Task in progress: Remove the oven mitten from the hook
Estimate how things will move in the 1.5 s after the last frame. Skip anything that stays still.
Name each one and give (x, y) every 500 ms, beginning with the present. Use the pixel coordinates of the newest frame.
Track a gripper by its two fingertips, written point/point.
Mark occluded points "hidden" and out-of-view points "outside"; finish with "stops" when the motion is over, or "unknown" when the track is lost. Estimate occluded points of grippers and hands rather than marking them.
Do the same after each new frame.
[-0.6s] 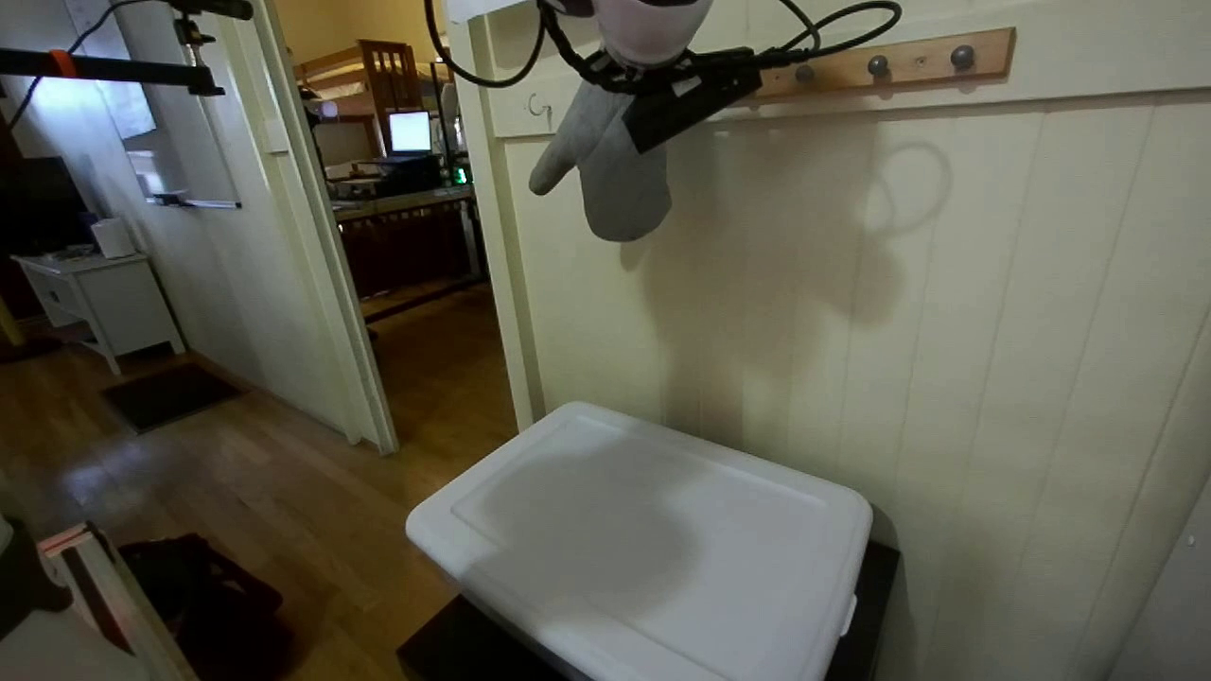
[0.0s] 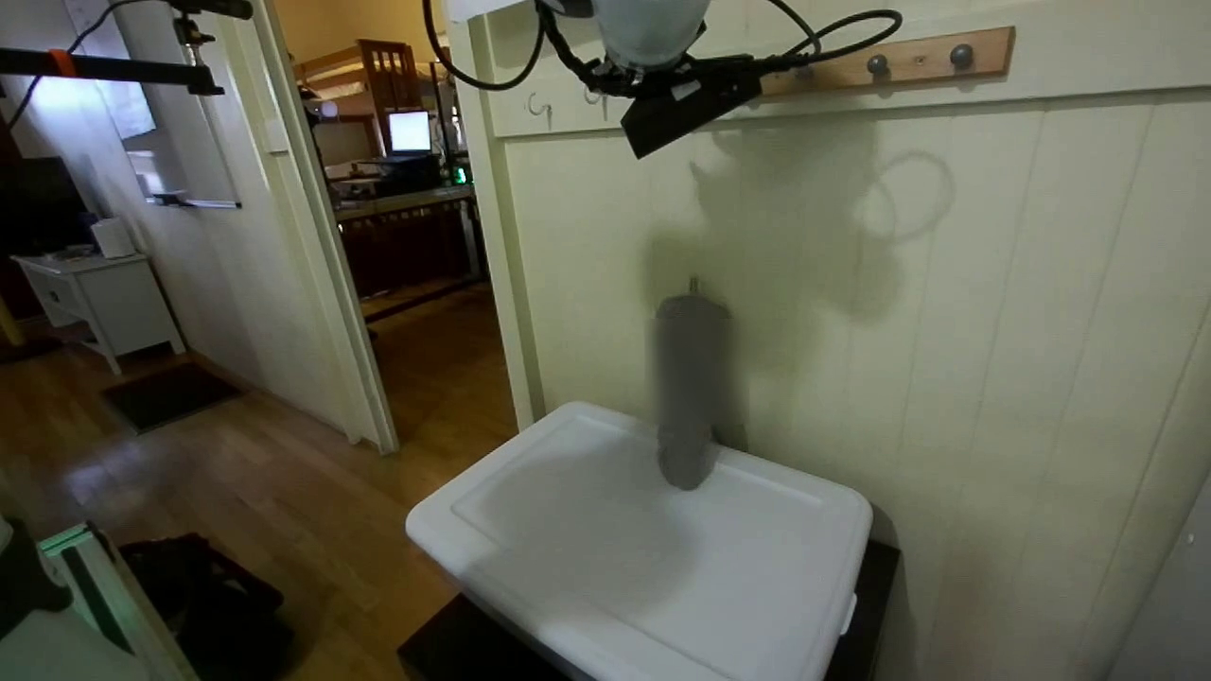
gray oven mitten: (691, 388) (639, 424) stops
gripper: (654, 65)/(621, 84) (684, 93)/(620, 122) (671, 159)/(603, 170) (680, 237)/(606, 245)

